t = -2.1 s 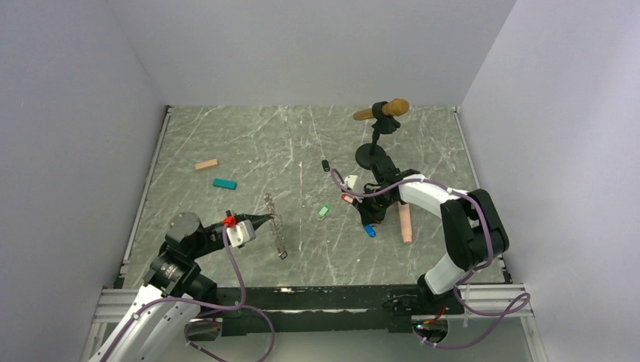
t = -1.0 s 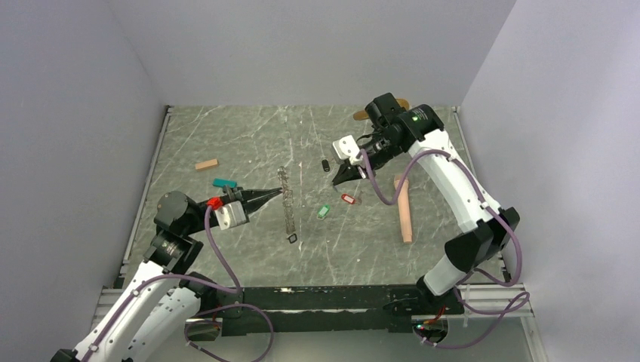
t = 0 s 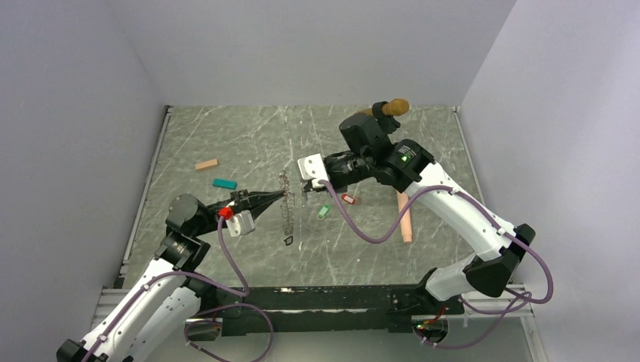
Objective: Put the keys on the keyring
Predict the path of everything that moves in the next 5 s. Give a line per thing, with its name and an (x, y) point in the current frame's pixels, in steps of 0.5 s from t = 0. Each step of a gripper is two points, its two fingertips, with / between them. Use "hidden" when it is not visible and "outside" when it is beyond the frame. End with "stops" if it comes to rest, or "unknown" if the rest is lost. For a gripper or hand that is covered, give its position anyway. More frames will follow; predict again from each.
large metal keyring: (287, 203) (284, 202) (288, 213) (289, 216) (287, 214) (273, 215) (280, 214) (287, 213) (289, 212) (289, 208) (287, 205)
key with blue tag: (305, 195) hidden hidden hidden hidden (289, 217) (295, 211) (301, 204) stops
key with black tag: (288, 240) (291, 232) (297, 251) (282, 244) (288, 239) (265, 235) (273, 239) (281, 244) (280, 241) (278, 235) (279, 233)
robot's right gripper: (305, 190)/(305, 190) (306, 179)/(306, 179) (299, 184)/(299, 184) (292, 200)/(292, 200) (290, 201)/(290, 201) (287, 208)/(287, 208) (292, 202)/(292, 202) (300, 198)/(300, 198) (299, 192)/(299, 192) stops

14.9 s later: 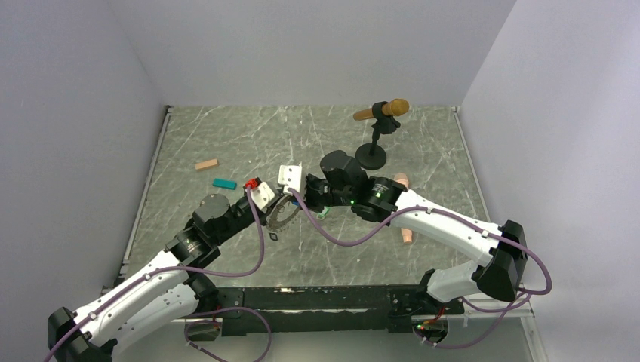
large metal keyring: (284, 210) (282, 208) (282, 208) (283, 208) (283, 208) (294, 216) (302, 222) stops
key with blue tag: (295, 203) (292, 207) (292, 208) hidden hidden hidden (309, 225) (309, 225) hidden (309, 225) (309, 225)
key with black tag: (273, 236) (269, 232) (270, 233) (272, 232) (273, 232) (282, 240) (288, 245) stops
robot's left gripper: (285, 190)/(285, 190) (285, 191)/(285, 191) (285, 192)/(285, 192) (285, 192)/(285, 192) (285, 191)/(285, 191) (286, 189)/(286, 189) (285, 185)/(285, 185) (305, 192)/(311, 205) (313, 222)/(325, 228) stops
robot's right gripper: (289, 199)/(289, 199) (287, 201)/(287, 201) (287, 203)/(287, 203) (287, 203)/(287, 203) (285, 209)/(285, 206) (284, 212)/(285, 209) (295, 200)/(295, 196) (339, 182)/(343, 175) (364, 196)/(368, 187) (369, 209)/(372, 201) (367, 210)/(370, 202)

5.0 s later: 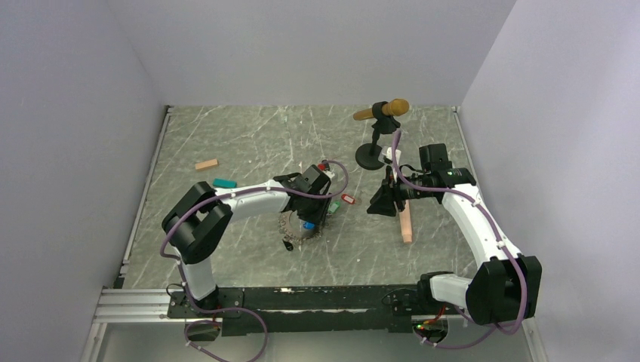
large metal keyring: (302, 222) (302, 222) (302, 222) (307, 215) (304, 208) (312, 211) (321, 217) (320, 216) (319, 216) (314, 217) (314, 232)
key with black tag: (288, 245) (288, 245) (288, 244) (286, 235) (284, 228) (290, 227) (295, 228) (297, 223) (297, 221) (292, 225) (291, 245)
robot's left gripper: (316, 223)/(323, 225) (320, 224)/(323, 225) (320, 225)/(324, 227) (322, 225)/(322, 225) (313, 210)/(313, 210) (312, 207)/(312, 207) (313, 207)/(313, 207) (314, 205)/(314, 205) (314, 203)/(314, 203) (313, 204)/(313, 204) (306, 201)/(312, 199)
robot's right gripper: (367, 210)/(370, 202) (368, 210)/(370, 202) (368, 210)/(371, 202) (368, 210)/(371, 201) (367, 214)/(369, 205) (354, 230)/(351, 215) (337, 213)/(331, 193) (326, 216)/(325, 200) (323, 216)/(323, 205) (322, 212)/(322, 212) (322, 225)/(322, 225)

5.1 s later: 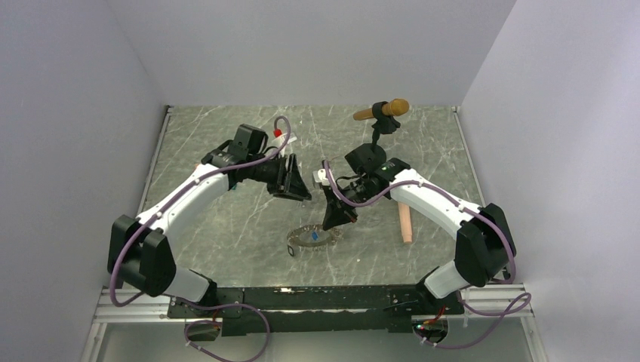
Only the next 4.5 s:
key with black tag: (291, 250) (285, 259) (287, 258) (287, 257) (287, 257) (288, 258) (291, 261) stops
robot's left gripper: (303, 199)/(311, 197) (298, 218)/(298, 243) (307, 214)/(307, 223) (312, 215)/(311, 221) (310, 220)/(309, 227) (309, 220)/(308, 228) (308, 221)/(307, 229) (309, 223)/(308, 231) (300, 207)/(302, 217) (302, 212)/(300, 230)

